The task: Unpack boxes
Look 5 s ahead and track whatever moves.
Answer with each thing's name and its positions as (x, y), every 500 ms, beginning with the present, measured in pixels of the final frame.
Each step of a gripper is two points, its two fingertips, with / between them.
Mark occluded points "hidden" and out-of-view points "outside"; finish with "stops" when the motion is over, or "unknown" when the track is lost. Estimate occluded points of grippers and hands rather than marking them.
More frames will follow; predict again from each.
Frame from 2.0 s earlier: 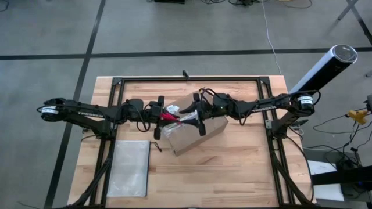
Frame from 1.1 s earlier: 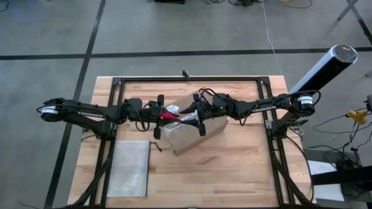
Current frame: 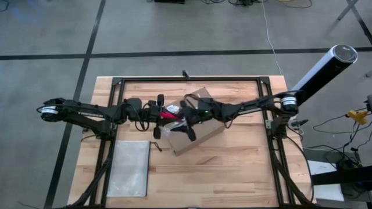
red box cutter: (169, 116) (168, 116) (163, 115) (158, 114) (154, 114) (151, 116) (149, 121) (149, 125) (149, 125) (149, 121) (150, 120)
robot's left gripper: (179, 117)/(179, 119) (179, 118)/(179, 119) (175, 116)/(175, 118) (167, 114)/(167, 116) (163, 114)/(163, 116) (160, 115)/(160, 116) (157, 122)/(158, 123) (156, 125)/(156, 126) (156, 125)/(156, 126) (156, 121)/(156, 122) (159, 118)/(159, 119)
robot's right gripper: (172, 127)/(171, 119) (166, 131)/(164, 123) (169, 126)/(168, 119) (173, 122)/(172, 114) (184, 119)/(183, 112) (194, 116)/(193, 109) (194, 115)/(193, 109) (194, 114)/(193, 108) (193, 114)/(193, 109) (191, 115)/(191, 111) (184, 118)/(184, 117)

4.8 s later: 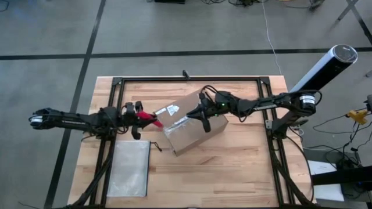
taped cardboard box: (191, 121) (191, 121) (191, 122) (190, 122) (186, 123) (183, 122) stops
robot's left gripper: (157, 118)/(157, 119) (161, 119)/(161, 120) (163, 121)/(163, 122) (163, 124)/(163, 125) (158, 121)/(158, 123) (156, 117)/(156, 119) stops

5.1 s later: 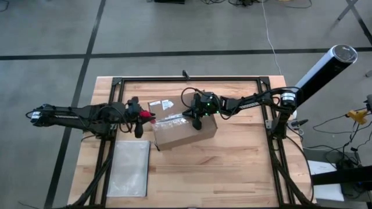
red box cutter: (147, 116) (148, 116) (148, 116) (149, 116) (148, 113) (147, 113) (145, 114) (140, 110) (135, 106) (134, 104) (133, 103)
robot's left gripper: (155, 116)/(156, 117) (156, 117)/(156, 118) (157, 117)/(157, 118) (158, 116)/(158, 117) (157, 112)/(157, 114) (156, 115)/(157, 116) (155, 114)/(155, 115) (149, 109)/(149, 110) (143, 103)/(143, 104) (139, 100)/(140, 101) (138, 98)/(138, 99)

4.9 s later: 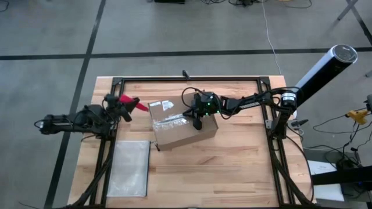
taped cardboard box: (183, 120) (183, 120) (183, 118) (183, 115) stops
robot's right gripper: (183, 115)/(183, 115) (183, 115)/(183, 115) (184, 112)/(184, 112) (184, 108)/(184, 108) (182, 105)/(182, 105) (179, 104)/(179, 104) (179, 103)/(179, 103) (187, 105)/(187, 105) stops

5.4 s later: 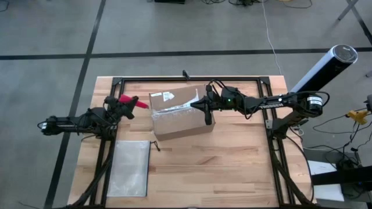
red box cutter: (133, 102) (134, 102) (135, 103) (136, 103) (135, 102) (133, 102) (135, 103) (137, 108) (136, 103) stops
robot's left gripper: (137, 97)/(138, 97) (138, 97)/(138, 98) (140, 99)/(140, 100) (140, 98)/(141, 99) (138, 97)/(139, 97) (137, 97)/(138, 97) (139, 98)/(139, 99) (145, 108)/(145, 109) (141, 100)/(141, 100) (139, 99)/(140, 99) (138, 97)/(138, 97)
robot's right gripper: (190, 105)/(190, 105) (190, 105)/(190, 105) (190, 105)/(190, 105) (190, 105)/(190, 105) (190, 105)/(190, 105) (191, 105)/(191, 105) (190, 106)/(190, 106) (189, 106)/(189, 106) (188, 105)/(188, 105) (188, 109)/(188, 109) (188, 120)/(188, 120)

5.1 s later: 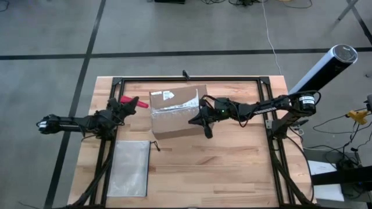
taped cardboard box: (181, 112) (183, 113) (184, 114) (184, 114) (184, 114) (183, 113) (181, 111) (180, 109) (179, 107) (178, 105) (177, 105)
red box cutter: (134, 102) (136, 103) (137, 104) (138, 105) (138, 105) (137, 104) (136, 103) (138, 105) (138, 105) (138, 105) (141, 107)
robot's left gripper: (138, 97)/(138, 97) (140, 99)/(140, 99) (142, 101)/(142, 101) (142, 101)/(142, 101) (142, 100)/(142, 100) (142, 100)/(142, 100) (141, 99)/(141, 99) (143, 101)/(143, 101) (143, 101)/(143, 101) (143, 101)/(143, 101) (146, 104)/(146, 105)
robot's right gripper: (188, 122)/(188, 122) (186, 127)/(186, 127) (183, 127)/(183, 127) (181, 135)/(181, 135) (184, 143)/(184, 143) (184, 139)/(184, 139) (179, 133)/(179, 133) (176, 130)/(176, 130) (173, 130)/(173, 130) (175, 126)/(175, 126) (177, 124)/(177, 124)

